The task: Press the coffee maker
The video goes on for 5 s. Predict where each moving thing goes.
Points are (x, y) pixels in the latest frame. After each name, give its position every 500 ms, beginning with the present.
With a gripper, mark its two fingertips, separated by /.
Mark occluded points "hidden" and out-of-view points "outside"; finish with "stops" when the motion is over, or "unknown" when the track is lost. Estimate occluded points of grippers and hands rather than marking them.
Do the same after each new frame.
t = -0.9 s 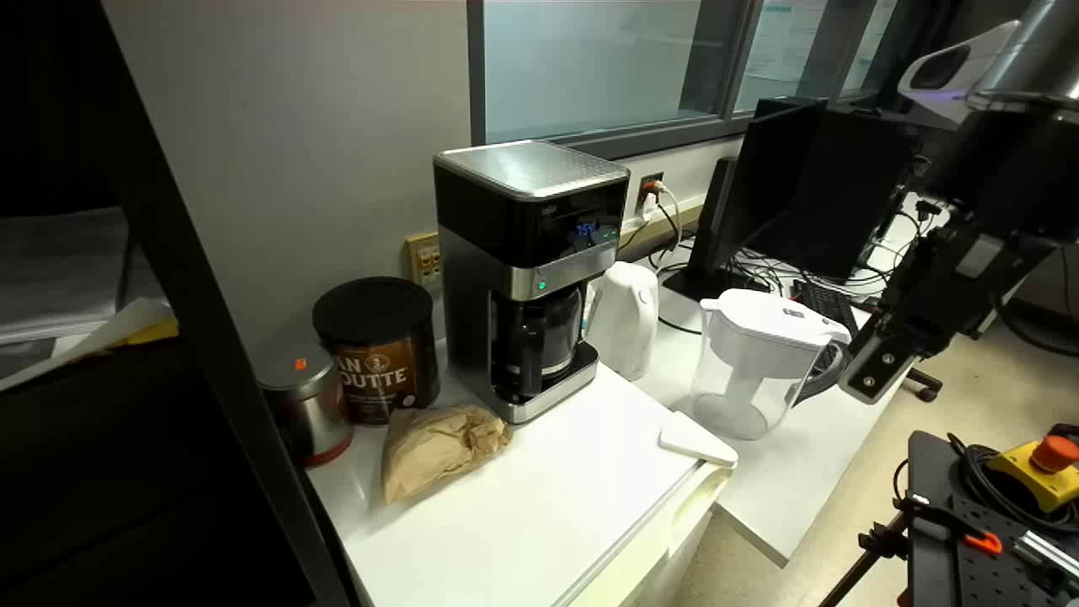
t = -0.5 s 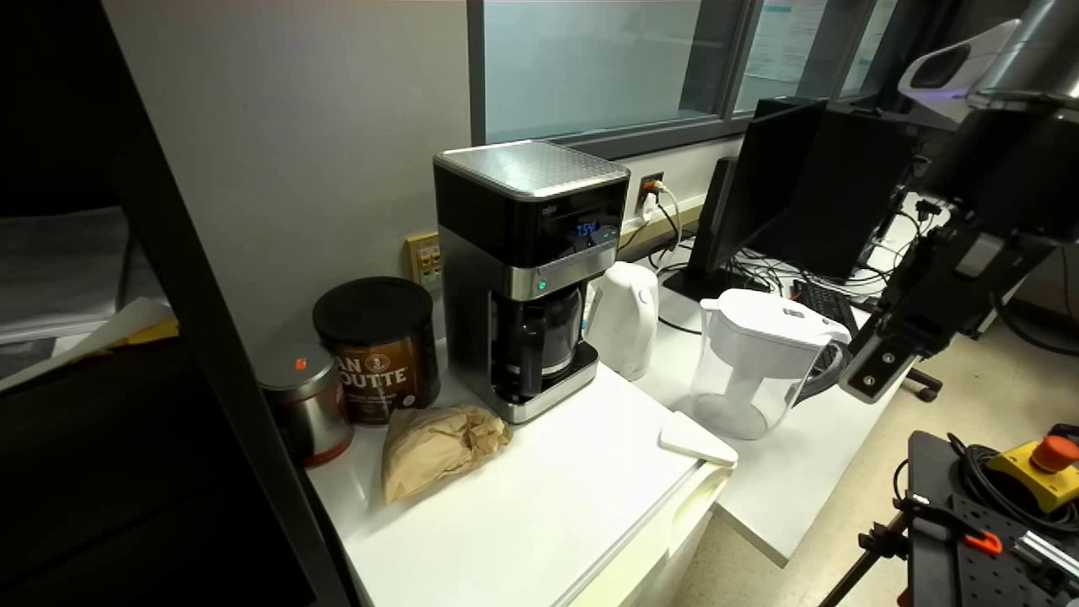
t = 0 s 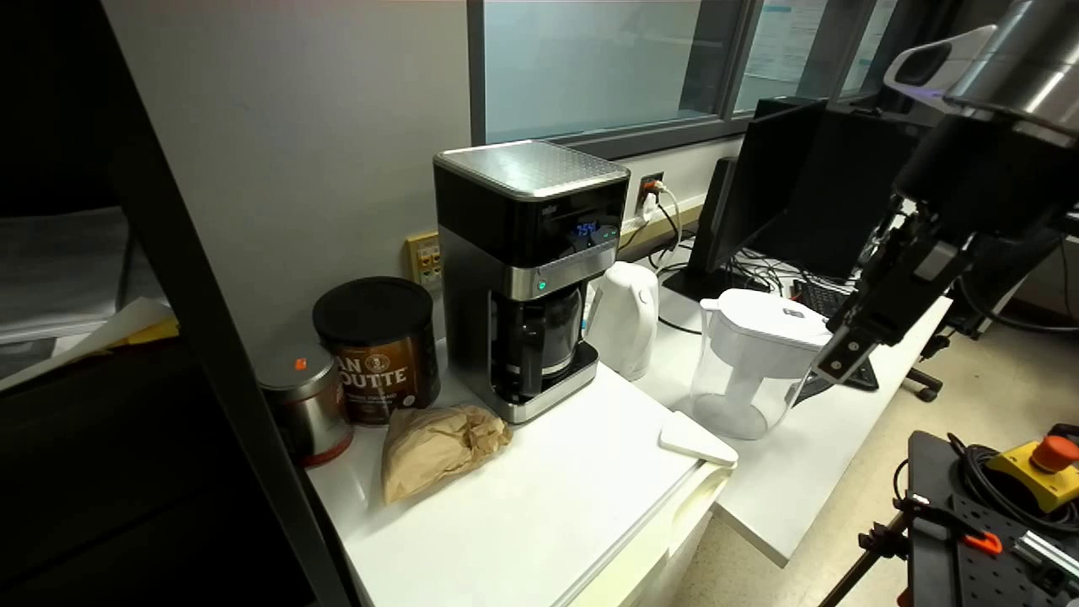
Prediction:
gripper: (833, 333)/(819, 369) (765, 282)/(749, 316) (721, 256)/(717, 262) (690, 240)/(690, 241) (657, 242)/(656, 242) (636, 242)/(636, 243) (625, 245)/(624, 246) (617, 245)/(617, 246) (615, 248)/(615, 249) (632, 250)/(631, 251) (670, 251)/(670, 252)

